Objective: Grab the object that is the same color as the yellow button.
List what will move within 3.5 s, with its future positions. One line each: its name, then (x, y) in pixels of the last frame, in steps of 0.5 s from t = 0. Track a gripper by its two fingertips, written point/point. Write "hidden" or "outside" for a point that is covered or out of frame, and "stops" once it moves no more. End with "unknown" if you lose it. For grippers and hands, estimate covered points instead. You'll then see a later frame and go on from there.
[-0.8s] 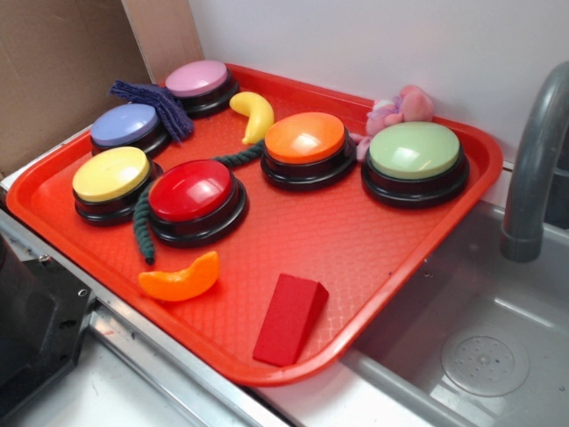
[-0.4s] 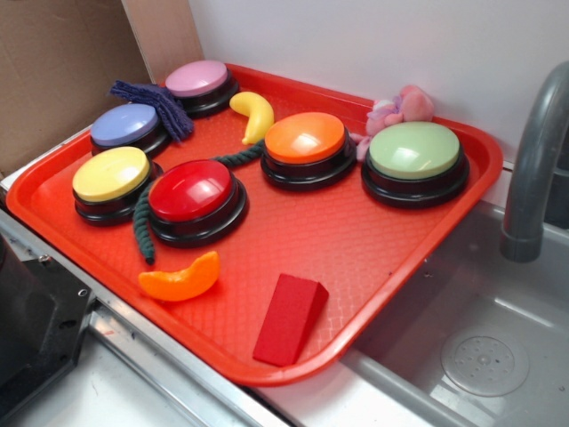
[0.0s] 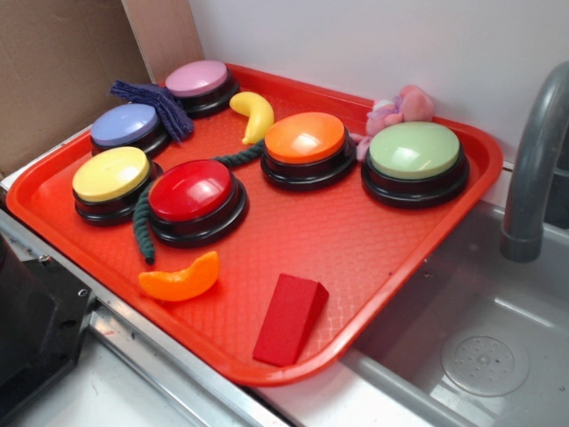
yellow toy banana: (255, 115) (255, 115) (255, 115) (255, 115) (254, 108) (252, 99) (224, 81) (156, 47)
robot's right gripper: (45, 2)/(99, 3) (157, 21)/(224, 7) (227, 54)/(291, 37) (241, 105)/(299, 90) (246, 127)/(296, 117) (250, 127)/(285, 119) (244, 83)/(281, 80) (188, 55)/(222, 54)

